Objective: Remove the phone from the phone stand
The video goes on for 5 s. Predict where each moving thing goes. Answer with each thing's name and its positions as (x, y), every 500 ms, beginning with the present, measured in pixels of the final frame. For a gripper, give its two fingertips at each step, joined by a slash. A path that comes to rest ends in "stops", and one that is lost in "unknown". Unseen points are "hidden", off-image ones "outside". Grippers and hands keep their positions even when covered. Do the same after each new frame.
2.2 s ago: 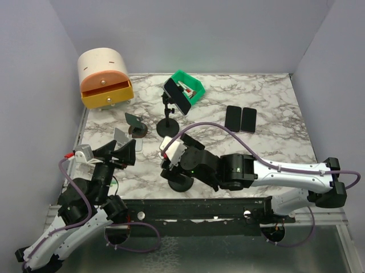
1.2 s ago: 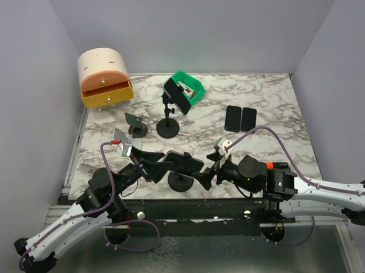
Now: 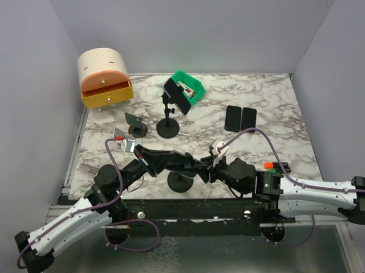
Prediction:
robot's left gripper: (173, 152)/(175, 153) (174, 148)/(175, 149) (175, 143)/(176, 143) (169, 140)/(176, 145) (134, 136)/(148, 141) (121, 139)/(138, 140) stops
robot's right gripper: (193, 167)/(199, 160) (190, 169)/(195, 164) (188, 174)/(192, 170) (188, 178)/(201, 166) (188, 166)/(203, 151) (172, 175)/(194, 159) (165, 173)/(188, 158) (161, 169)/(184, 157) (164, 165)/(188, 155) (177, 167)/(199, 153) (169, 172)/(189, 156)

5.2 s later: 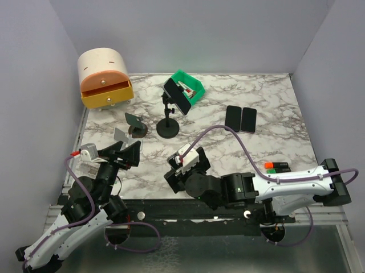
black phone in clear case: (181, 166) (181, 165) (181, 165) (182, 164) (195, 158) (207, 153) (209, 154) (207, 155) stops
black round-base phone stand: (180, 175) (180, 174) (180, 174) (180, 173) (193, 168) (204, 163) (203, 167) stops
robot's left gripper: (122, 141)/(139, 141) (122, 141)/(139, 141) (122, 141)/(139, 141) (122, 141)/(139, 141) (134, 140)/(150, 143) (164, 145)/(177, 153) (172, 148)/(182, 156) (173, 149)/(182, 157) (184, 155)/(193, 164) (193, 150)/(202, 160) (195, 151)/(202, 158)
robot's right gripper: (169, 171)/(189, 155) (169, 166)/(189, 150) (169, 163)/(188, 149) (170, 161)/(186, 149) (184, 158)/(201, 145) (201, 146)/(220, 135) (201, 146)/(218, 138) (195, 148)/(212, 141) stops

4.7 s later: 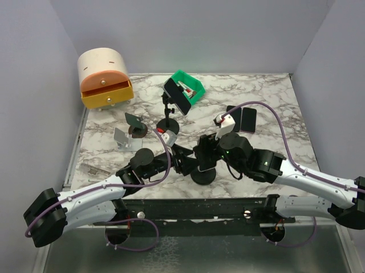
robot's left gripper: (194, 151)/(202, 160) (197, 152)/(201, 156) (198, 152)/(200, 155) (198, 153)/(200, 156) (197, 152)/(199, 155) (197, 151)/(199, 153) (197, 151)/(199, 153) (194, 149)/(199, 155) (198, 155)/(201, 158) (197, 152)/(202, 158) (196, 155)/(197, 156)
robot's right gripper: (195, 148)/(211, 142) (194, 148)/(211, 142) (195, 148)/(211, 142) (193, 149)/(213, 142) (198, 144)/(219, 136) (196, 145)/(217, 136) (194, 145)/(212, 137) stops

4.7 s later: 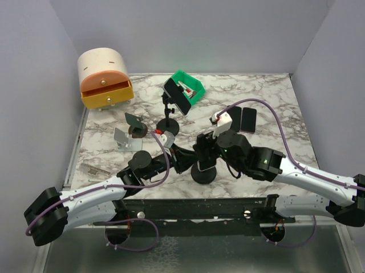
black phone in clear case: (206, 154) (203, 157) (202, 158) (201, 158) (203, 161) (204, 163) (205, 166) (206, 168) (211, 159) (217, 146) (214, 138)
robot's left gripper: (198, 153)/(200, 156) (195, 155)/(196, 157) (193, 155)/(194, 156) (192, 155)/(193, 156) (195, 156)/(196, 157) (197, 158)/(198, 160) (198, 157)/(198, 158) (200, 155)/(200, 156) (196, 152)/(202, 160) (182, 136)/(193, 151) (187, 119)/(202, 140)
robot's right gripper: (195, 145)/(212, 137) (193, 146)/(211, 139) (193, 146)/(210, 140) (195, 147)/(212, 142) (198, 149)/(214, 144) (201, 153)/(215, 147) (201, 159)/(213, 150) (201, 162)/(212, 151) (203, 156)/(211, 141) (211, 141)/(223, 127) (202, 131)/(219, 122)

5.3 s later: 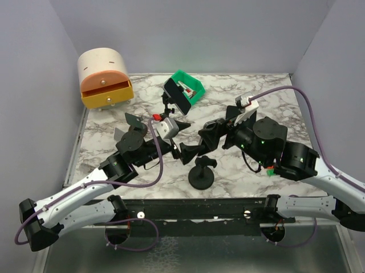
black phone in clear case: (210, 137) (207, 137) (205, 137) (200, 137) (191, 138) (188, 143) (190, 148) (202, 131) (233, 100) (241, 102) (220, 110)
robot's left gripper: (191, 125)/(204, 145) (199, 129)/(208, 140) (206, 134)/(207, 135) (205, 133)/(206, 134) (193, 135)/(193, 136) (187, 143)/(188, 145) (189, 145)/(189, 147) (161, 124)/(169, 151) (142, 121)/(161, 133) (137, 127)/(158, 136) (137, 129)/(158, 138)
robot's right gripper: (201, 130)/(218, 122) (199, 129)/(216, 122) (198, 128)/(216, 122) (196, 130)/(215, 121) (214, 152)/(222, 132) (197, 162)/(200, 144) (189, 159)/(190, 156) (203, 138)/(204, 137) (222, 105)/(224, 104) (235, 114)/(236, 115) (217, 118)/(219, 119)

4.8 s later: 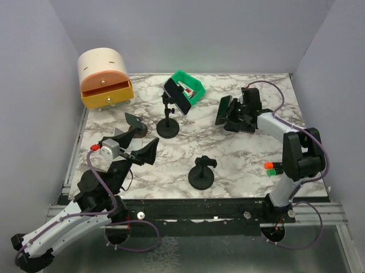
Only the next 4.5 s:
black phone in clear case: (223, 110) (216, 110) (213, 111) (212, 111) (210, 113) (212, 114) (213, 116) (215, 117) stops
robot's left gripper: (137, 128)/(158, 137) (138, 129)/(160, 138) (142, 129)/(164, 138) (144, 130)/(166, 138) stops
robot's right gripper: (221, 117)/(222, 118) (211, 115)/(213, 116) (210, 119)/(212, 120) (208, 117)/(210, 118) (207, 120)/(208, 120) (208, 121)/(212, 123) (210, 122)/(215, 125) (213, 123)/(218, 127) (214, 125)/(221, 129) (225, 114)/(233, 118)

